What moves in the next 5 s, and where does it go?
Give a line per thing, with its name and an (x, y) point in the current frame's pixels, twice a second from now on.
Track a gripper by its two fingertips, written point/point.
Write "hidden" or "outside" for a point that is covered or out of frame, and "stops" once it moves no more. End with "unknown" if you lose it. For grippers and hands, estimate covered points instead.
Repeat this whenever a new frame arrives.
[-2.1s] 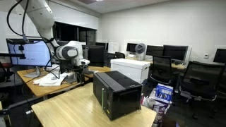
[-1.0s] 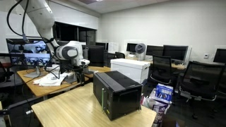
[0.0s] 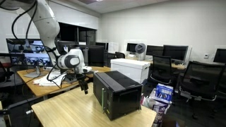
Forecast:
black microwave: (117, 95) (117, 95) (117, 95) (117, 95) (117, 95) (116, 95) (114, 96) (110, 96) (108, 96) stops
black microwave door: (100, 91) (100, 91) (100, 91) (100, 91) (99, 91) (98, 92) (95, 92) (91, 91) (85, 89) (81, 88) (81, 88)
gripper: (86, 94)/(83, 91) (94, 99)/(91, 95) (102, 100)/(100, 95) (105, 101)/(102, 97) (104, 102)/(103, 100) (103, 102)/(103, 101) (96, 101)/(95, 100) (88, 99)/(88, 98) (67, 97)/(66, 96) (63, 97)/(61, 96) (67, 87)/(64, 86)

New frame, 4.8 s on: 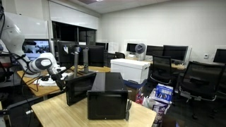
gripper: (65, 91)/(62, 90) (72, 83)/(69, 81) (79, 79)/(77, 76) (82, 87)/(81, 83) (79, 89)/(78, 87) (74, 87)/(74, 86) (73, 85)/(72, 84) stops

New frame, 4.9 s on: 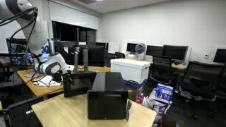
black microwave door: (79, 84) (79, 84) (80, 83) (82, 82) (85, 81) stops
gripper: (74, 85)/(72, 84) (74, 85)/(72, 84) (76, 84)/(74, 81) (83, 80)/(81, 76) (83, 79)/(83, 76) (82, 78)/(83, 76) (83, 80)/(84, 76) stops

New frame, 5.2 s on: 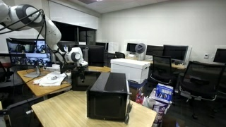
gripper: (84, 82)/(85, 79) (88, 85)/(89, 82) (93, 87)/(92, 84) (93, 89)/(90, 86) (93, 89)/(88, 86) (93, 89)/(87, 87) (90, 94)/(84, 92) (85, 96)/(79, 94) (83, 95)/(75, 95) (81, 94)/(72, 95) (81, 94)/(73, 95)

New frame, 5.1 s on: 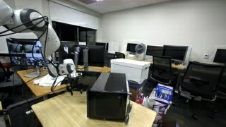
gripper: (81, 93)/(73, 95) (83, 93)/(74, 96) (84, 94)/(76, 97) (85, 95)/(76, 97) (85, 95)/(76, 97) (81, 96)/(73, 99) (82, 95)/(74, 99) (86, 92)/(78, 95) stops

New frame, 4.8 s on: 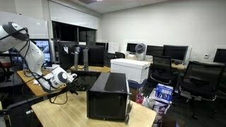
gripper: (85, 91)/(78, 94) (85, 90)/(79, 93) (86, 89)/(80, 92) (86, 89)/(80, 92) (87, 92)/(81, 95) (88, 93)/(81, 96) (88, 92)/(81, 95) (89, 92)/(83, 95) (89, 92)/(84, 94) (87, 93)/(81, 95) (92, 93)/(87, 94)

